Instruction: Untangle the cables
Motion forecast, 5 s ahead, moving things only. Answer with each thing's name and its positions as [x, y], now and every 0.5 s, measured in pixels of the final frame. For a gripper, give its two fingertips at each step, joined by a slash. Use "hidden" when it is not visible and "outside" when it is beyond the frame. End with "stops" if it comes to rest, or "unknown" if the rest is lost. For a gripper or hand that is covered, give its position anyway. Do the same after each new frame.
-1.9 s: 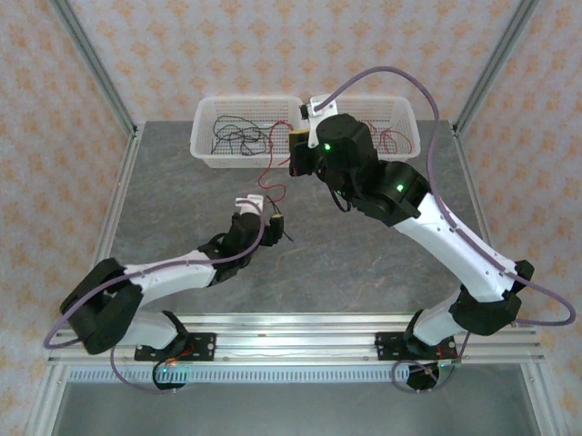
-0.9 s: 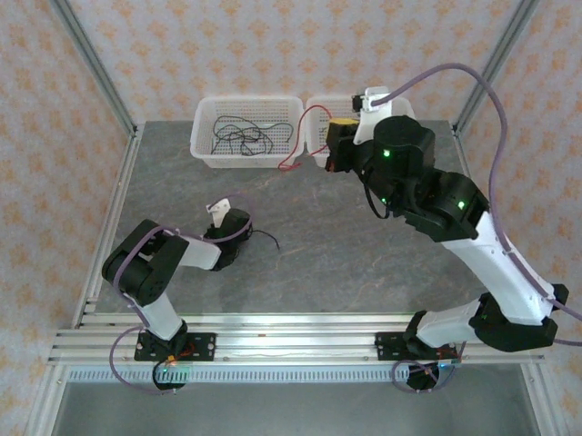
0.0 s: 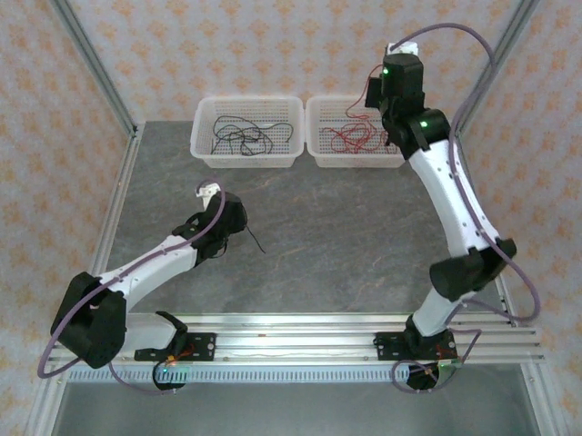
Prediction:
red cable: [362, 104] [362, 133] [358, 139] stops
black cable: [244, 227] [265, 235] [275, 233] [275, 233] [275, 231] [276, 230] [276, 225] [276, 218] [275, 208] [266, 193] [261, 150]
robot's left gripper: [218, 214]/[235, 209] [242, 229]/[242, 229] [253, 225]/[253, 225] [253, 221]/[253, 221] [255, 220]/[255, 220] [256, 220]/[256, 220] [256, 221]/[256, 221] [256, 217]/[256, 217] [231, 184]/[231, 184] [213, 122]/[213, 122] [212, 71]/[212, 71]
robot's right gripper: [388, 79]/[388, 79] [377, 100]/[377, 100] [373, 127]/[378, 127] [364, 131]/[378, 132] [332, 167]/[348, 164] [289, 238]/[299, 227] [275, 226]/[283, 219] [282, 204]/[282, 204] [301, 224]/[301, 224] [294, 231]/[301, 227] [304, 231]/[322, 223]

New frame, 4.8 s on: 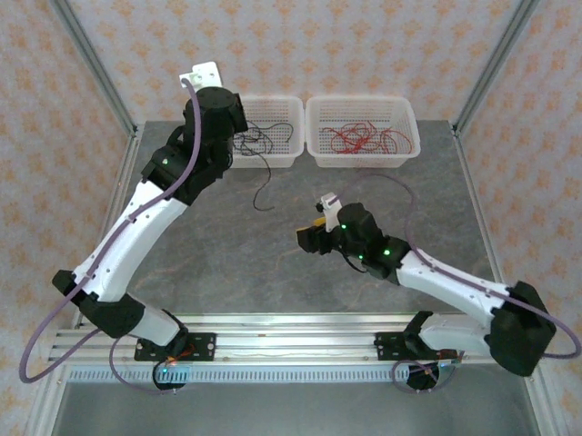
black cable: [256, 163] [268, 130] [265, 115] [256, 126] [247, 136] [242, 142] stops
robot's left gripper: [216, 94]/[216, 94] [203, 37]/[203, 37] [229, 25]/[229, 25] [217, 38]/[217, 38] [232, 88]/[232, 88] [228, 128]/[228, 128] [225, 131]/[243, 129] [213, 99]/[238, 95] [171, 140]/[205, 129] [141, 220]/[172, 201] [145, 212]/[176, 197]
robot's right gripper: [299, 231]/[314, 223] [311, 241]/[329, 234] [316, 237]/[334, 232] [315, 240]/[334, 235] [317, 239]/[335, 235] [321, 241]/[340, 238] [322, 242]/[341, 239] [326, 239]/[347, 236] [359, 207]/[391, 212] [399, 202]/[431, 213] [394, 198]/[425, 203]

